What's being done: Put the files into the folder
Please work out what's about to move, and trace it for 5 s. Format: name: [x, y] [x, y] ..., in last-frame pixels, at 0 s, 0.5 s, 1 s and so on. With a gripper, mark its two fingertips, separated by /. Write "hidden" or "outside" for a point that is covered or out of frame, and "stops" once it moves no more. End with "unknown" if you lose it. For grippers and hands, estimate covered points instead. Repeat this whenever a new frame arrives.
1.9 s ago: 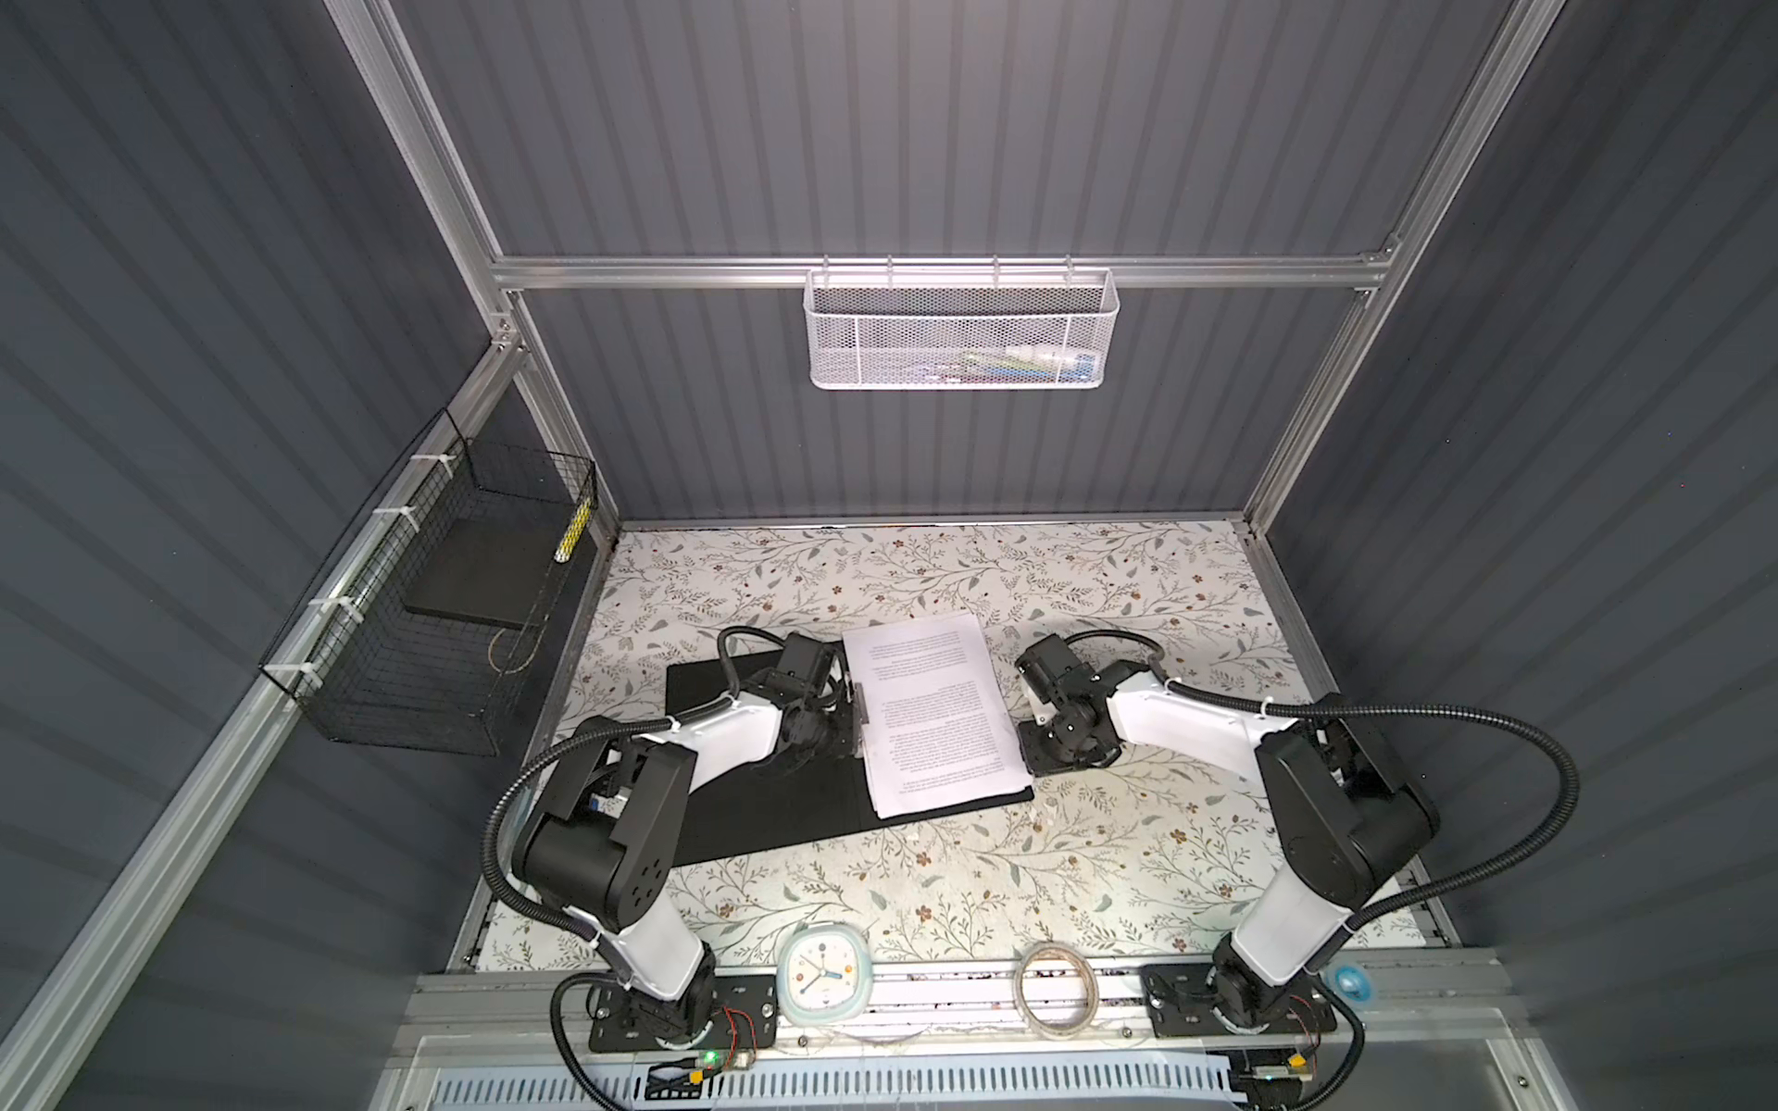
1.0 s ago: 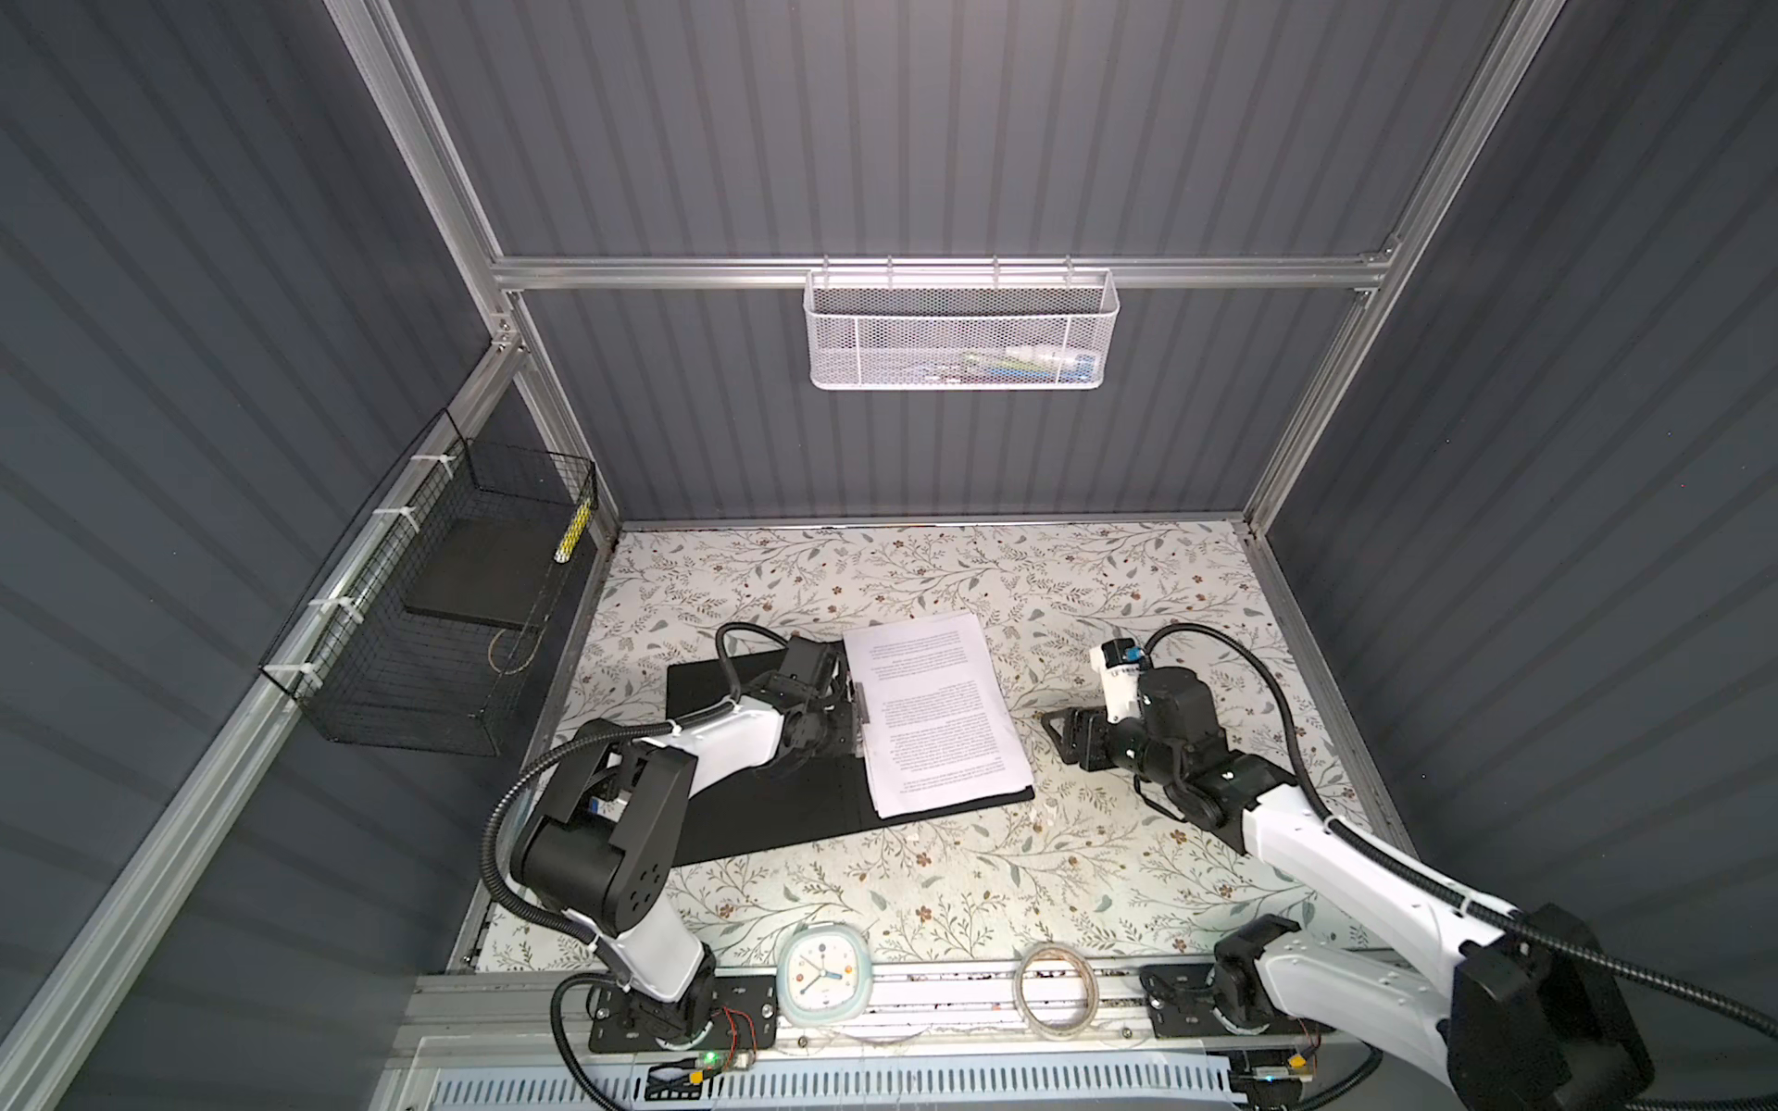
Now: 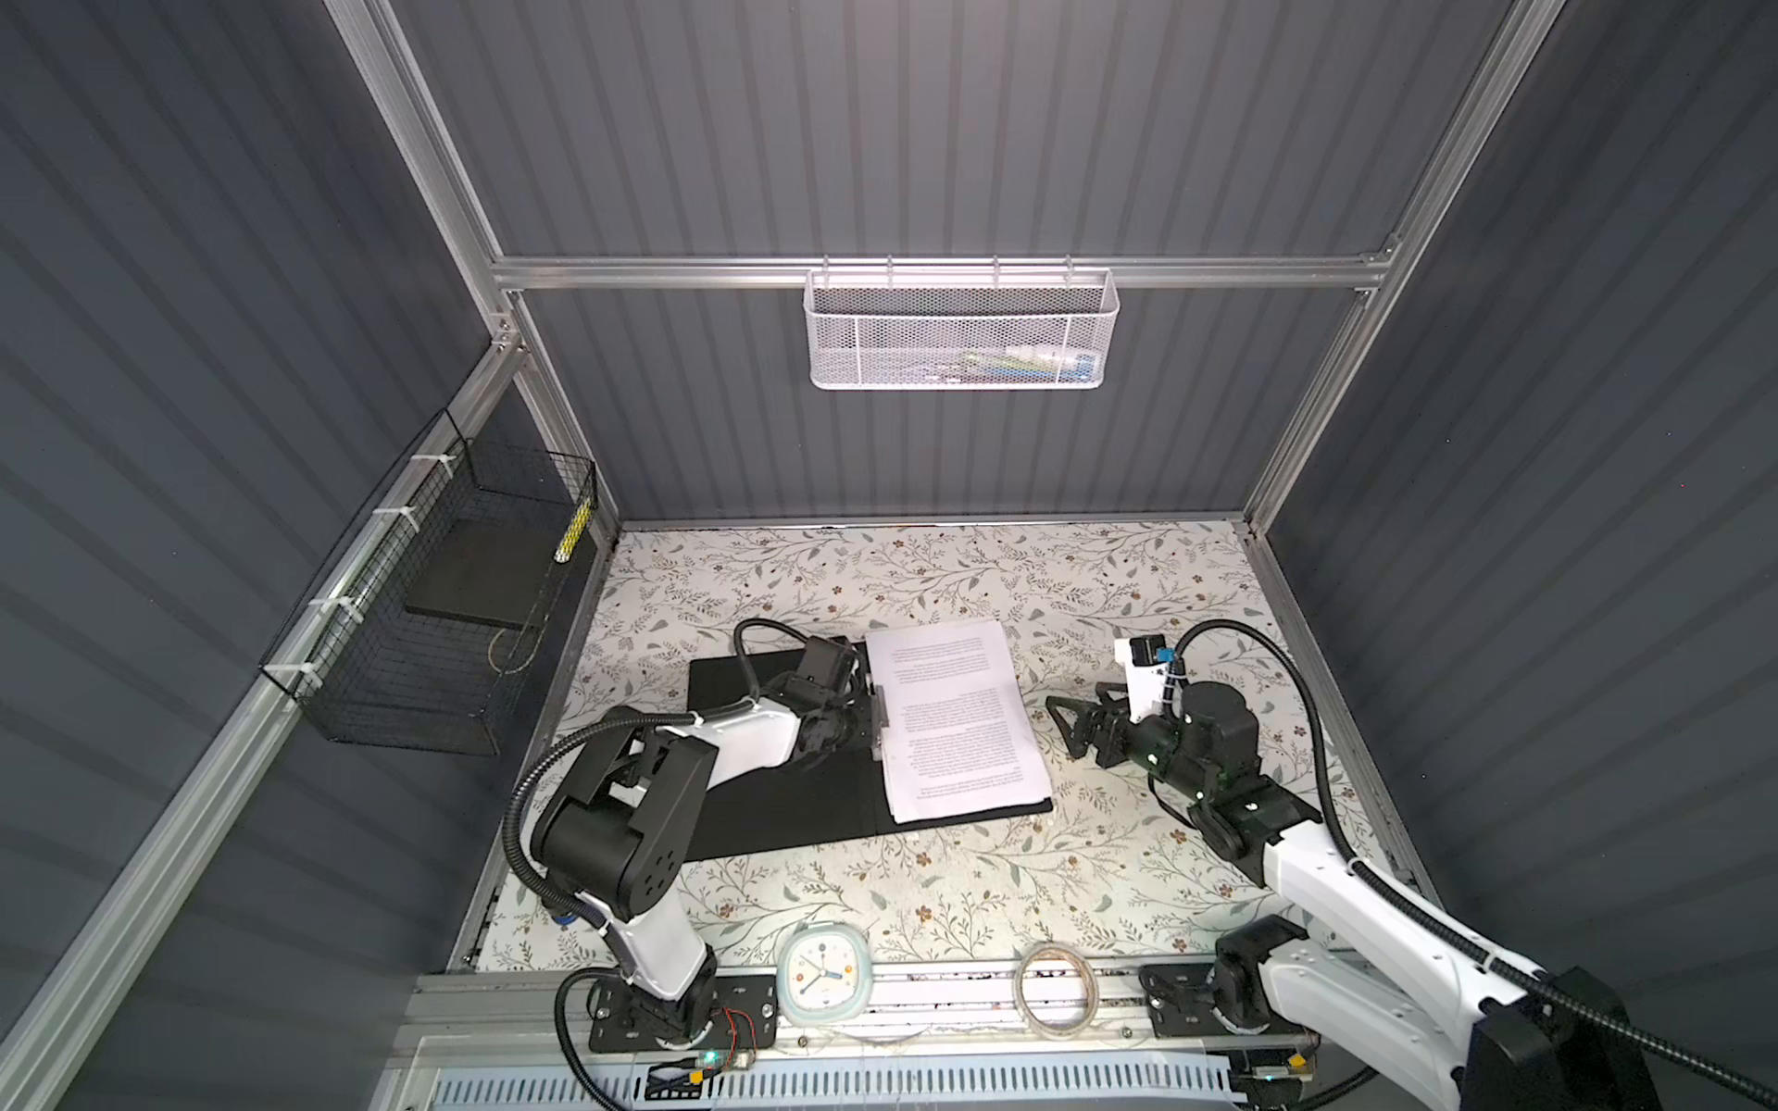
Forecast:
blue folder with black interior: [856, 739] [895, 742] [895, 742] [895, 742] [914, 742] stops
white printed paper sheets: [956, 719] [992, 730] [992, 730] [992, 730] [1011, 728] stops
robot's left gripper: [868, 725]/[868, 725] [900, 729]/[902, 729] [717, 722]/[779, 693] [715, 763]/[773, 731] [737, 765]/[789, 729] [735, 779]/[787, 742] [743, 739]/[796, 709] stops
robot's right gripper: [1050, 701]/[1095, 687] [1082, 682]/[1128, 683] [1073, 694]/[1115, 700] [1063, 681]/[1100, 688] [1037, 659]/[1073, 663] [944, 643]/[977, 641] [915, 671]/[946, 669] [899, 670]/[930, 667] [894, 673]/[925, 670] stops

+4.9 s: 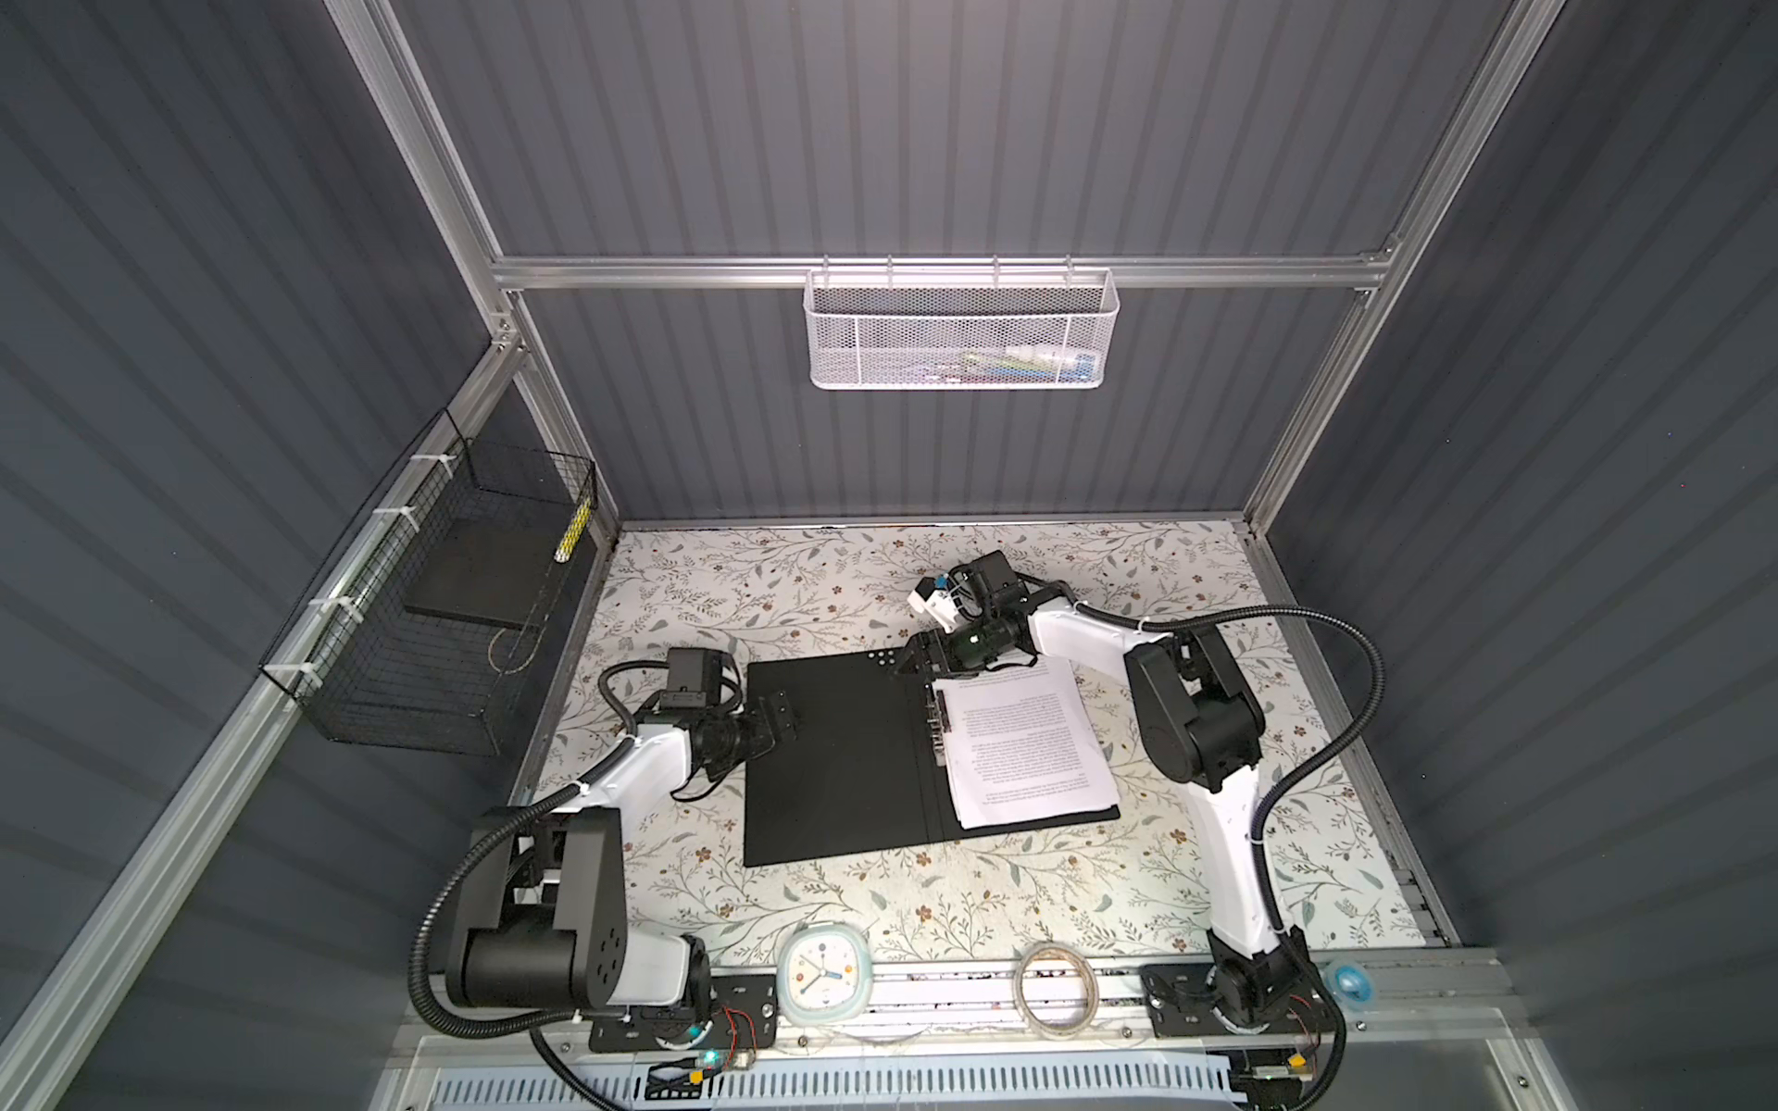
robot's left gripper: [748, 749]/[802, 722] [747, 749]/[801, 722] [746, 746]/[801, 720] [746, 740]/[801, 715] [734, 741]/[791, 716] [731, 778]/[789, 750] [753, 806]/[813, 778] [740, 825]/[802, 793] [748, 833]/[808, 801] [786, 839]/[845, 810] [802, 739]/[857, 727]
robot's right gripper: [889, 677]/[916, 675] [886, 678]/[911, 677] [896, 674]/[916, 673] [899, 686]/[917, 685] [909, 688]/[929, 685] [964, 692]/[985, 691] [1007, 677]/[1029, 679] [1018, 677]/[1040, 680] [1016, 681]/[1038, 684] [1007, 680]/[1029, 684] [980, 686]/[1003, 687]

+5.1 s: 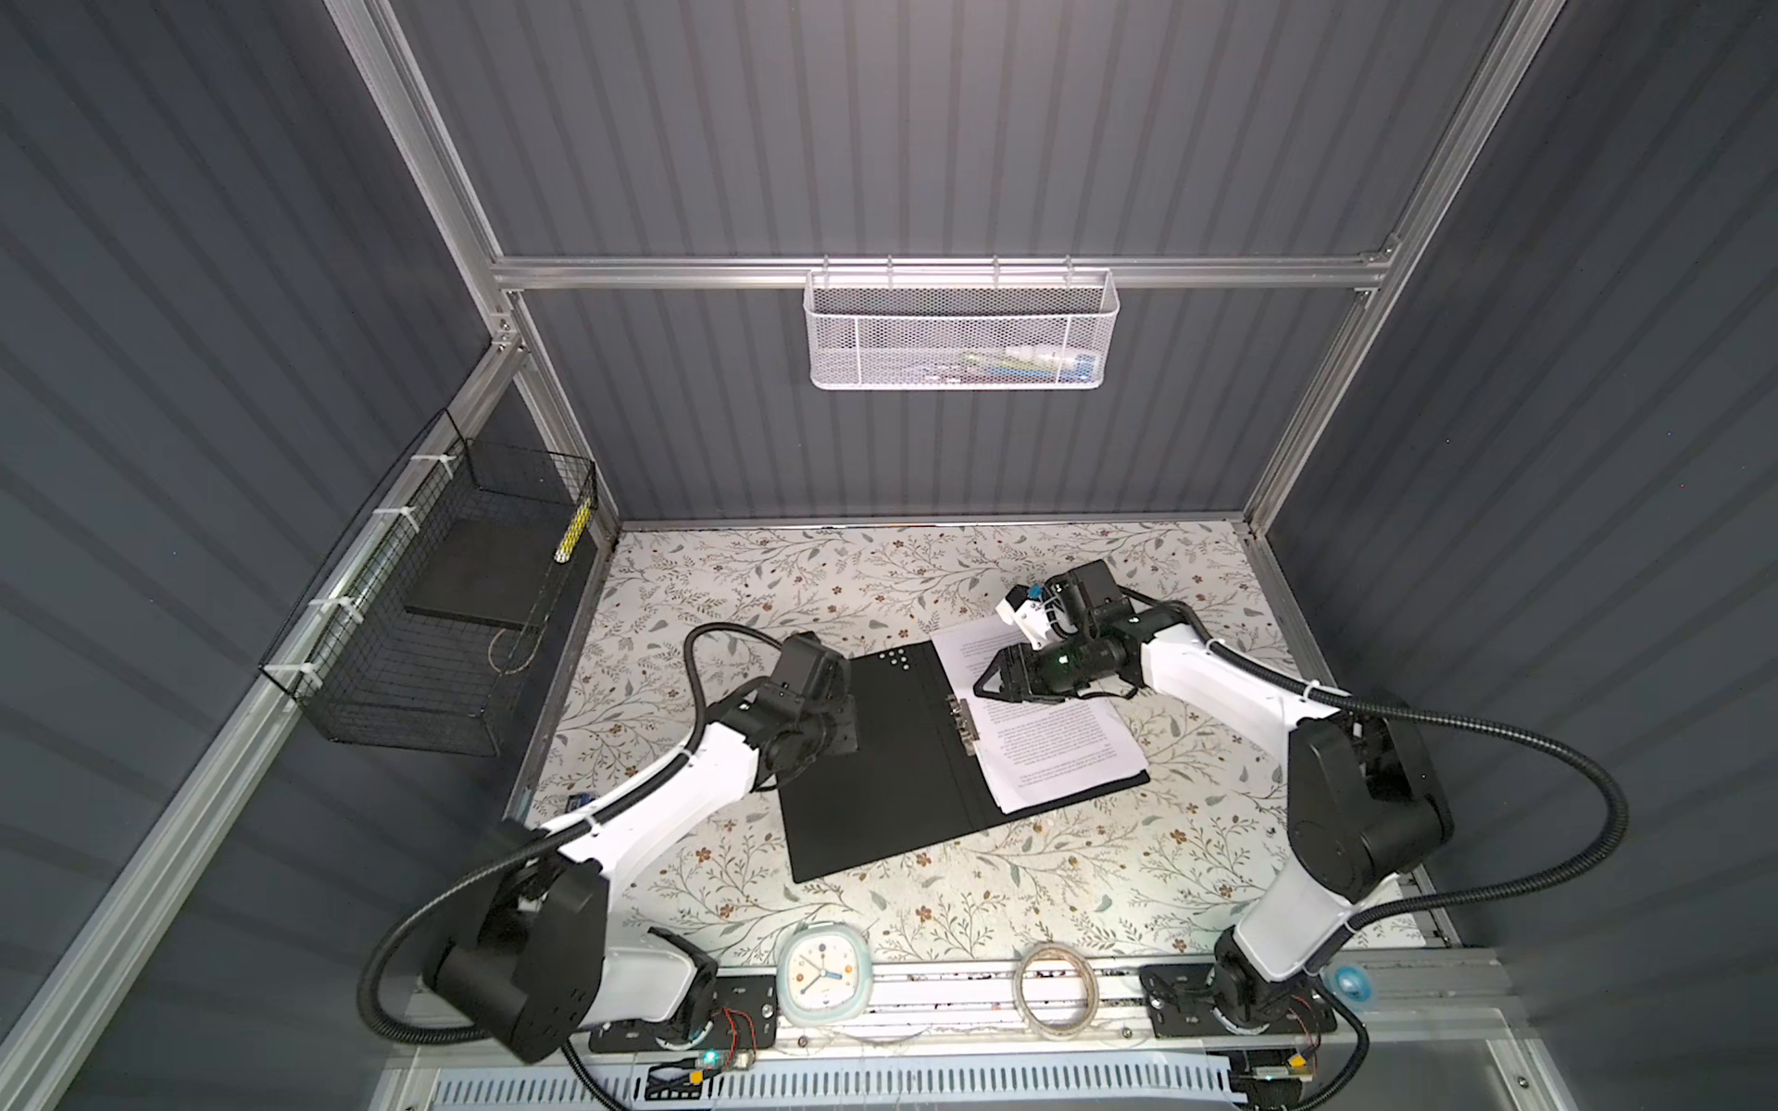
robot's right gripper: [975, 691]/[998, 692] [952, 696]/[971, 697] [946, 697]/[960, 697] [948, 704]/[957, 704] [950, 705]/[956, 706] [953, 708]/[957, 708] [953, 713]/[956, 712] [955, 716]/[955, 716] [956, 722]/[957, 722] [958, 727]/[958, 727] [966, 735]/[966, 735]

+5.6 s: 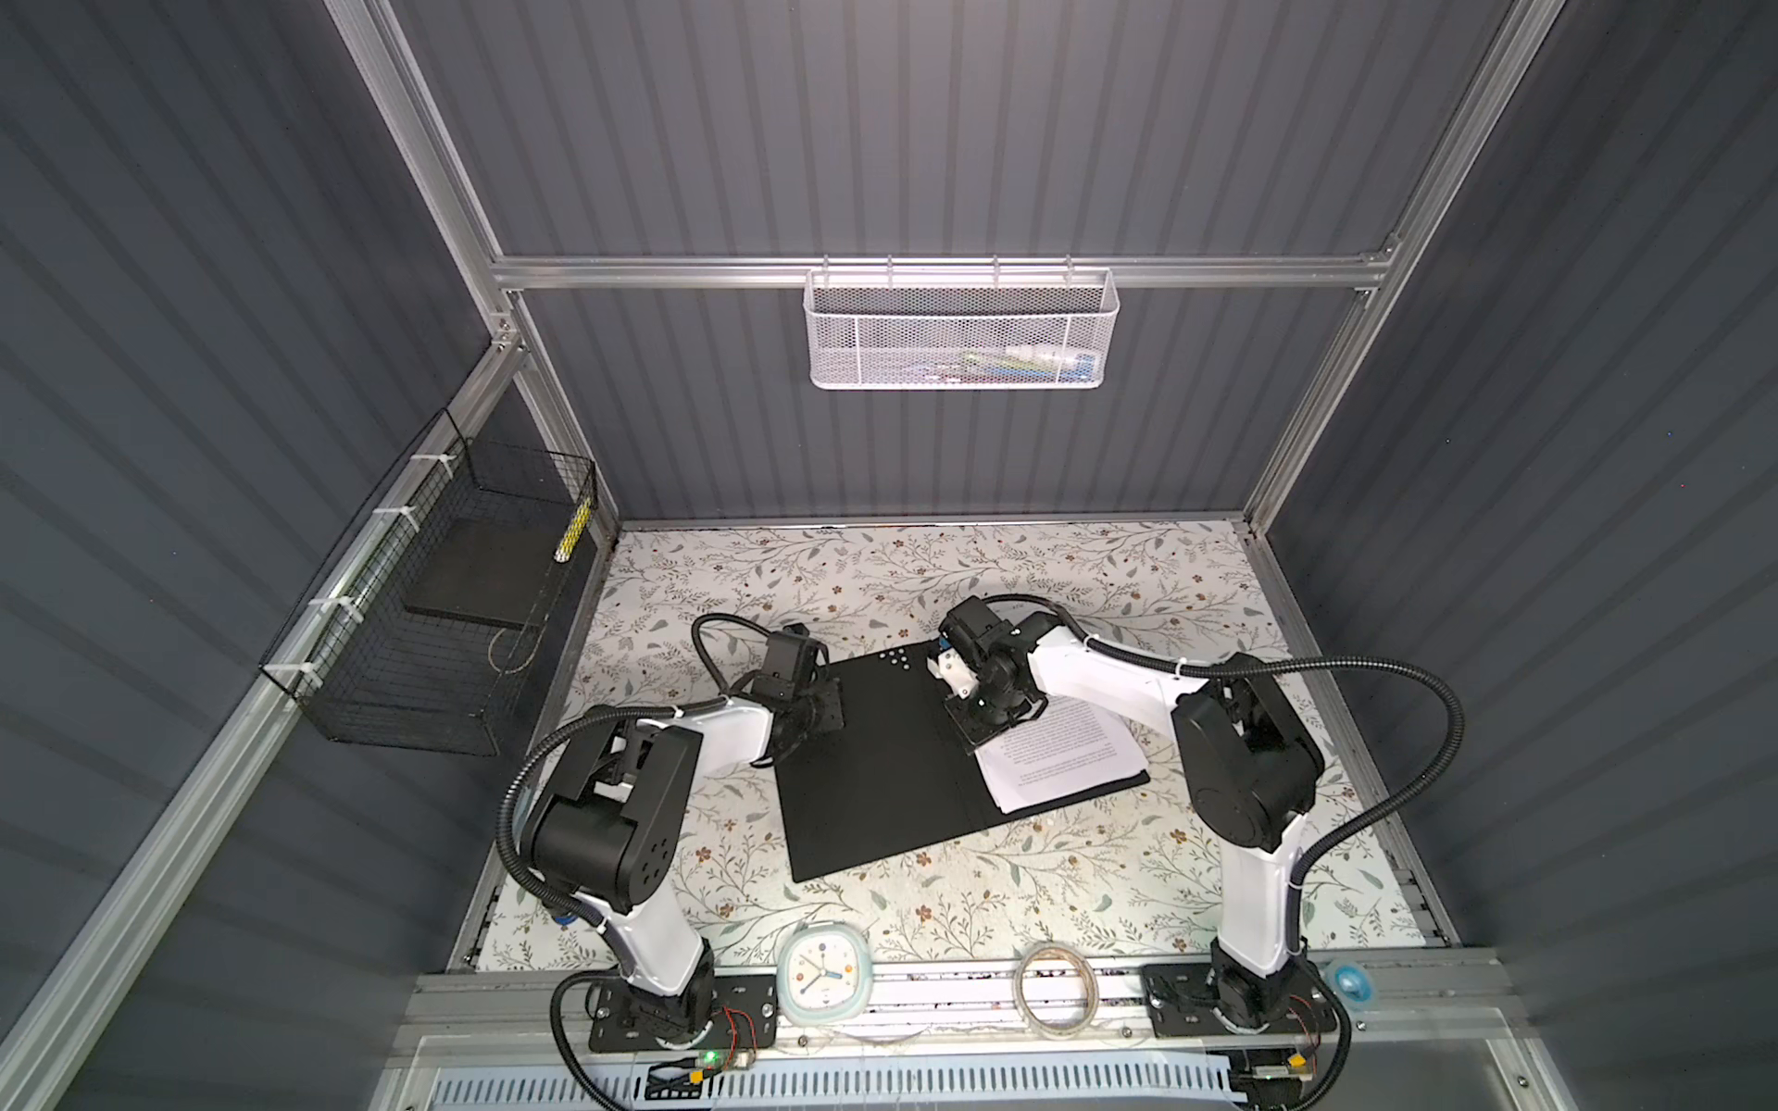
robot's left gripper: [826, 706]/[827, 706] [826, 705]/[827, 705] [826, 705]/[827, 705] [827, 705]/[827, 705] [828, 705]/[828, 705] [830, 705]/[830, 705] [830, 705]/[831, 705] [830, 705]/[831, 705] [830, 706]/[830, 706] [794, 688]/[807, 686] [746, 739]/[811, 727]
robot's right gripper: [968, 737]/[968, 737] [972, 737]/[972, 737] [975, 741]/[975, 741] [973, 745]/[973, 745] [973, 749]/[973, 749] [973, 750]/[973, 750] [971, 745]/[971, 745] [967, 739]/[967, 739] [971, 730]/[971, 730] [977, 696]/[1012, 686] [964, 721]/[999, 704]

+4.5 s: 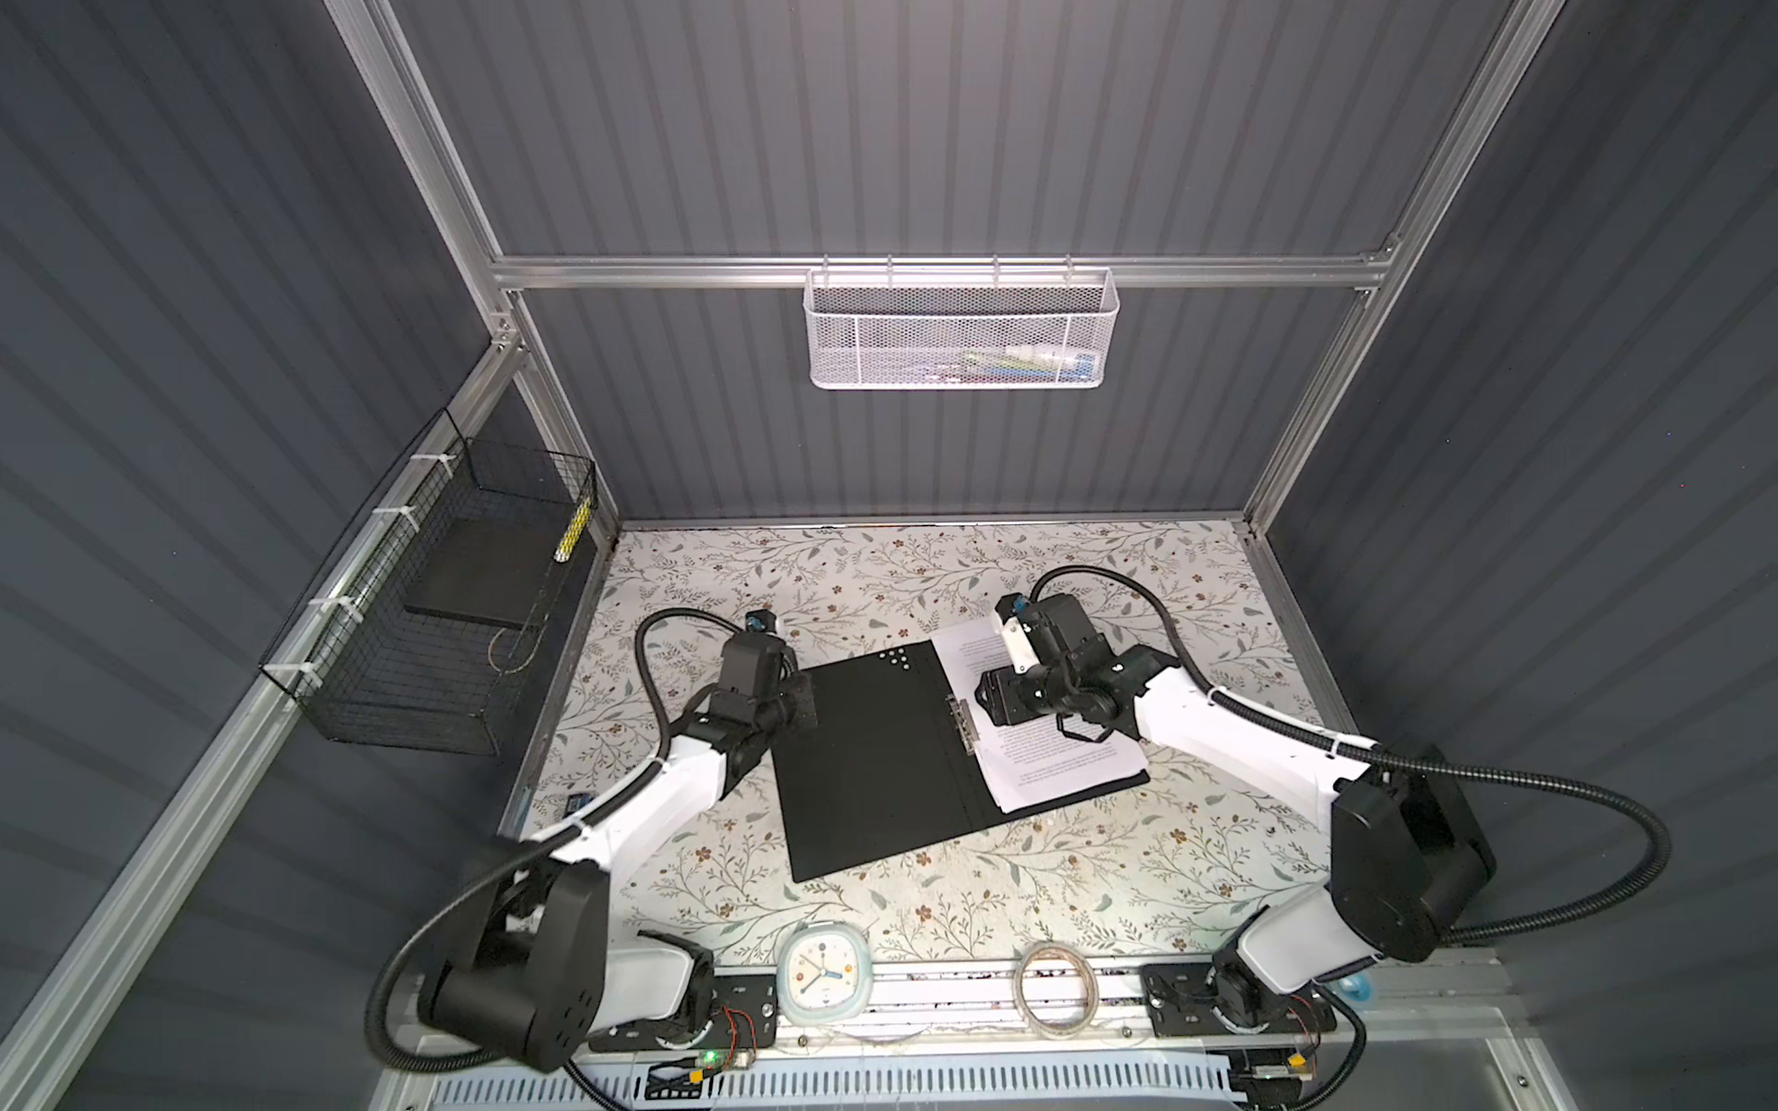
robot's left gripper: [794, 688]/[807, 686] [746, 739]/[811, 727] [757, 752]/[820, 743] [743, 749]/[802, 732] stops
robot's right gripper: [977, 696]/[1012, 686] [964, 721]/[999, 704] [942, 726]/[972, 707] [936, 722]/[959, 709] [946, 726]/[964, 716] [949, 730]/[962, 722] [952, 726]/[960, 721] [953, 725]/[960, 722] [954, 724]/[958, 721] [958, 718]/[960, 717] [970, 706]/[971, 705]

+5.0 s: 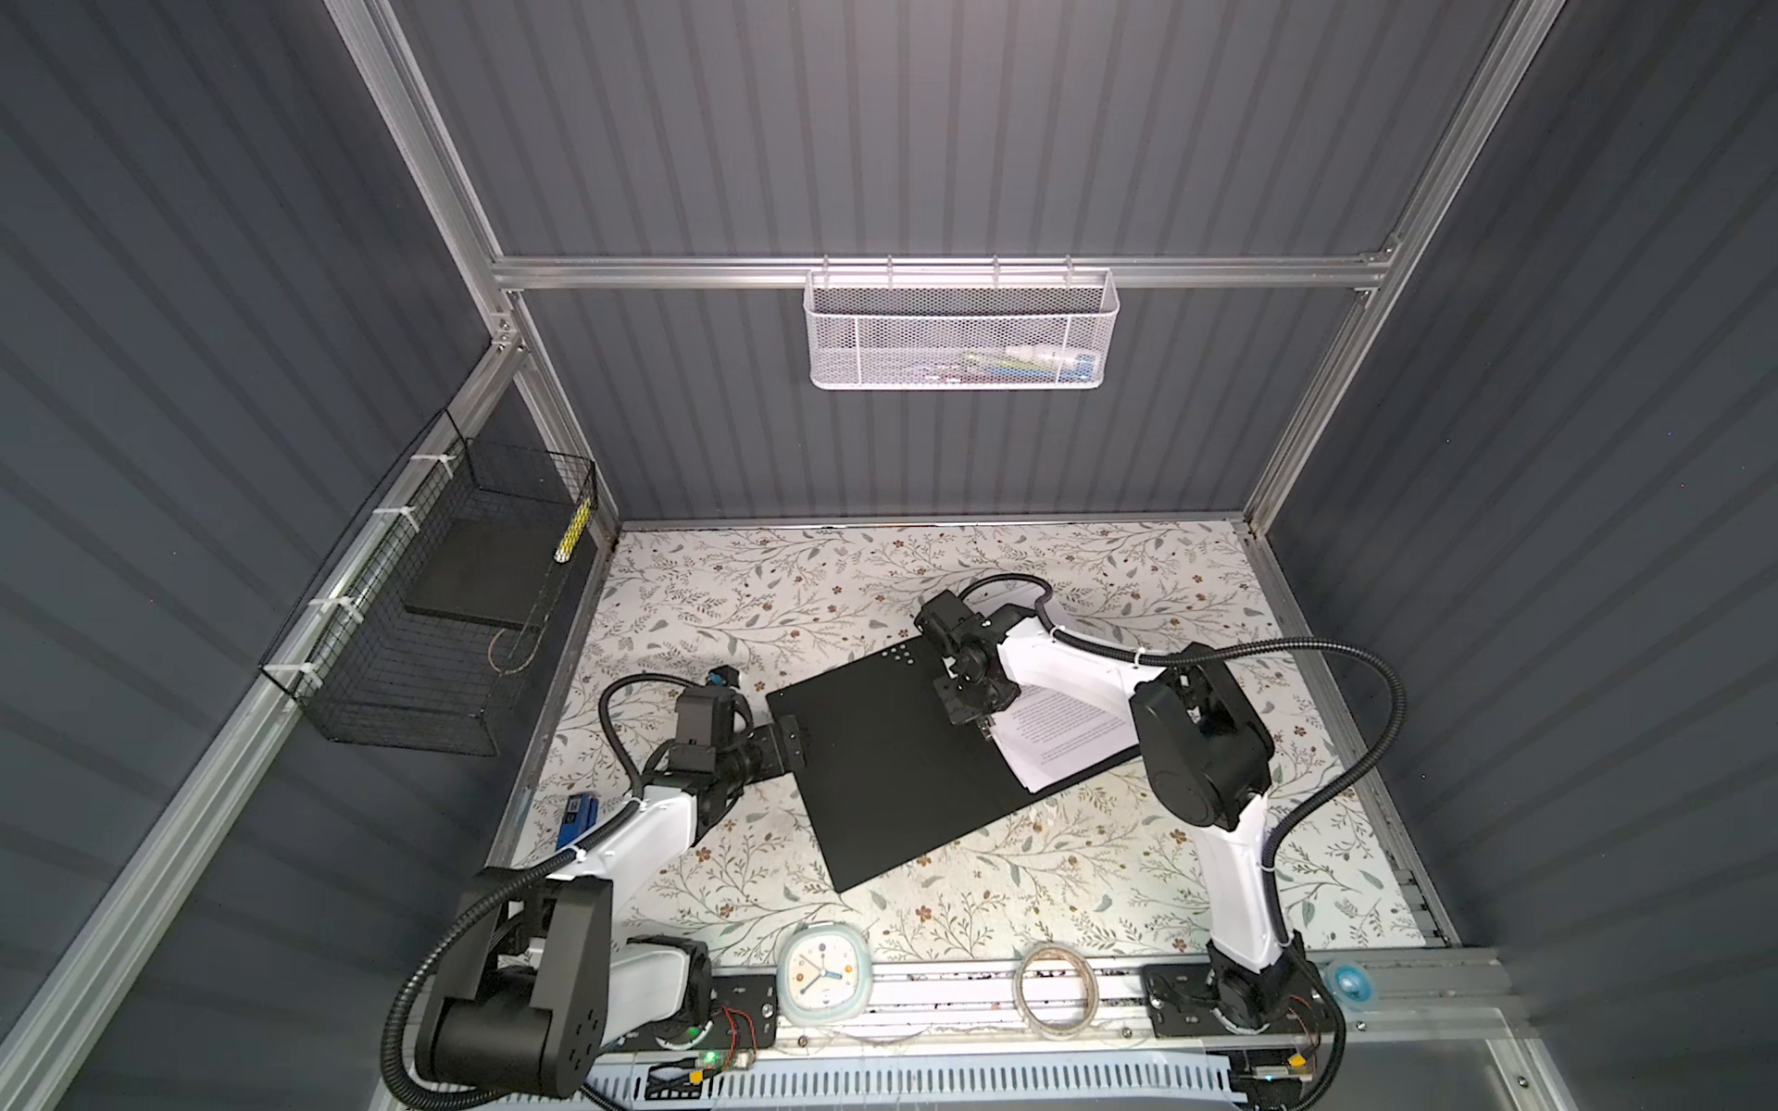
blue folder with black interior: [967, 728] [978, 702] [994, 673] [993, 667] [985, 679] [970, 714] [981, 716] [990, 711] [1005, 711] [1016, 709] [1022, 705]
white printed paper sheets: [1053, 686] [1067, 661] [1085, 635] [1084, 634] [1073, 652] [1046, 701] [1028, 717] stops
robot's left gripper: [748, 747]/[805, 731] [751, 746]/[809, 731] [786, 727]/[836, 718] [819, 704]/[861, 705] [835, 691]/[877, 698] [848, 680]/[891, 694] [854, 661]/[897, 678] [874, 645]/[915, 665] [937, 641]/[980, 664] [959, 621]/[1007, 643] [979, 618]/[1029, 637]
robot's right gripper: [969, 707]/[970, 706] [981, 676]/[982, 676] [1003, 647]/[1005, 646] [1005, 634]/[1006, 634] [1004, 654]/[1006, 653] [967, 712]/[968, 712] [937, 729]/[950, 726] [989, 669]/[1016, 667] [1091, 688]/[1118, 696] [1118, 677]/[1146, 685] [1130, 663]/[1160, 669]

